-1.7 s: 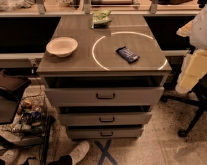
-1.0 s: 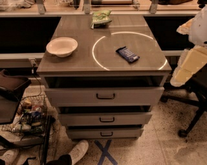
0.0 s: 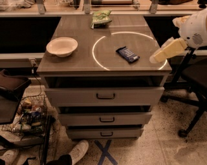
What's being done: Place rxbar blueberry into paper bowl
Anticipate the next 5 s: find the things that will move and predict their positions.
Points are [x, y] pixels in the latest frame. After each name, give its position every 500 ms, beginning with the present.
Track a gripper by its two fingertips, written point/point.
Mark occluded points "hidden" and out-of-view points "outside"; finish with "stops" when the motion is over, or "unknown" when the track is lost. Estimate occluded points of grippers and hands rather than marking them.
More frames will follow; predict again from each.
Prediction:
robot gripper with yellow fingers: [152, 60]/[174, 21] [149, 60]/[172, 22] [139, 55]/[163, 22] [128, 51]/[154, 25] [124, 52]/[150, 31] [122, 56]/[146, 38] [121, 60]/[143, 41] [119, 62]/[139, 44] [118, 62]/[134, 45] [117, 61]/[128, 48] [118, 58]/[122, 51]

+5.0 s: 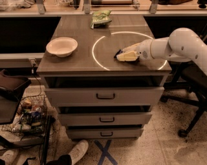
dark blue snack bar: [127, 56] [126, 56] [124, 45] [113, 29] [90, 13] [71, 14] [65, 22] [62, 30] [65, 34] [66, 37] [65, 39]
robot gripper with yellow fingers: [118, 58]/[122, 51] [117, 57]/[122, 50] [114, 45]/[118, 38] [103, 29]/[107, 21] [80, 14]/[82, 5] [60, 16]/[63, 7] [54, 25]/[57, 17] [53, 33]/[55, 26] [56, 37]/[58, 31] [57, 39]/[59, 33] [56, 40]/[59, 34]

